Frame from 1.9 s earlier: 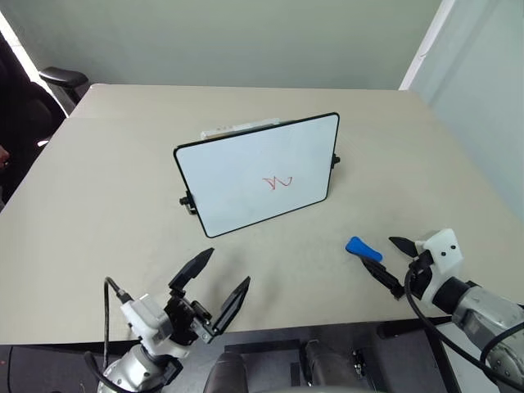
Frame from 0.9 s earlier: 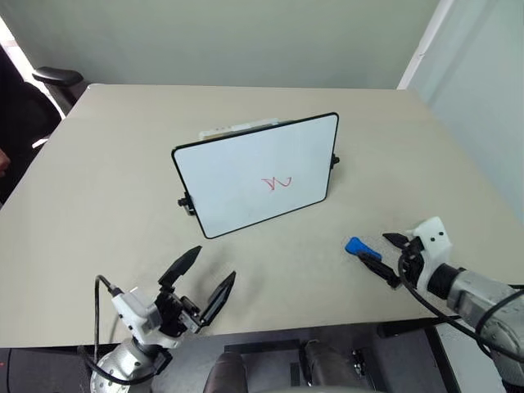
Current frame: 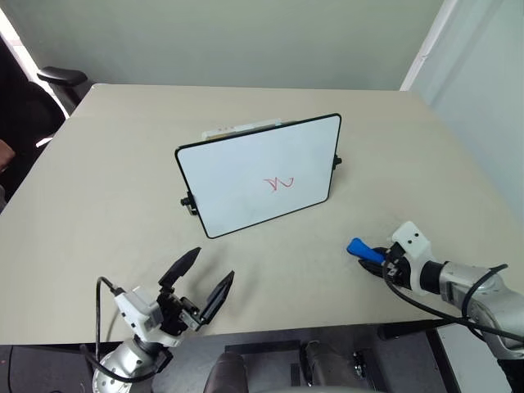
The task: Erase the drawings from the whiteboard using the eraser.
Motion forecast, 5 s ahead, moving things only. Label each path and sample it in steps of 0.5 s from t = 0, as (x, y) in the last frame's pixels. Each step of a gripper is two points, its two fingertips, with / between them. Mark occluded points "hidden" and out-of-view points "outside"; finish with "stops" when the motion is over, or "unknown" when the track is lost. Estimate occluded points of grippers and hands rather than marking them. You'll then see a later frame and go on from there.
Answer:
blue eraser: (365, 251) (357, 242) (312, 183) (307, 188) (295, 181) (289, 187) (291, 194) (292, 184) (293, 182) (279, 176) (273, 186)
right gripper: (358, 260)/(368, 250) (353, 248)/(360, 241) (308, 190)/(315, 183) (303, 194)/(311, 187) (292, 187)/(300, 180) (288, 193)/(294, 185) (290, 199)/(297, 192) (291, 190)/(298, 183) (292, 188)/(299, 181) (277, 183)/(284, 175) (272, 192)/(279, 184)

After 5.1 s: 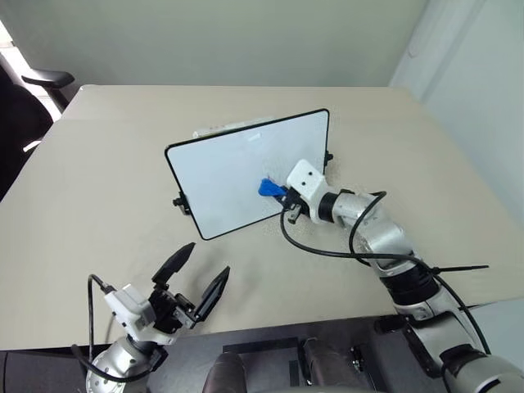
blue eraser: (274, 191) (281, 192) (278, 173) (273, 174) (271, 185) (269, 196) (277, 189) (287, 183) (269, 177) (263, 168) (280, 196)
right gripper: (273, 196)/(280, 188) (280, 197)/(287, 189) (277, 179)/(283, 170) (273, 180)/(280, 171) (271, 191)/(277, 182) (269, 201)/(274, 192) (277, 195)/(283, 186) (287, 188)/(293, 180) (269, 184)/(276, 175) (263, 174)/(269, 165) (280, 201)/(286, 193)

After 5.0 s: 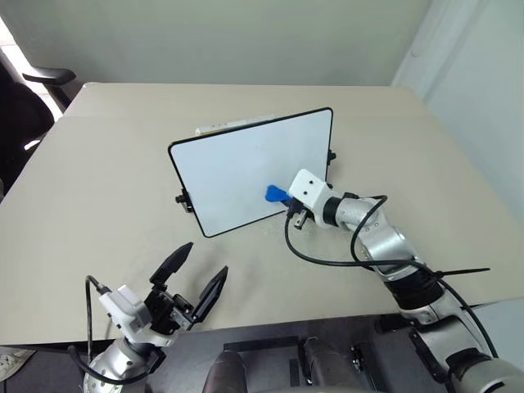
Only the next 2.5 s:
blue eraser: (280, 196) (287, 181) (304, 186) (337, 213) (356, 229) (352, 234)
right gripper: (280, 201)/(286, 193) (287, 188)/(293, 179) (302, 193)/(309, 184) (333, 220)/(341, 212) (344, 229)/(361, 218) (329, 226)/(355, 208)

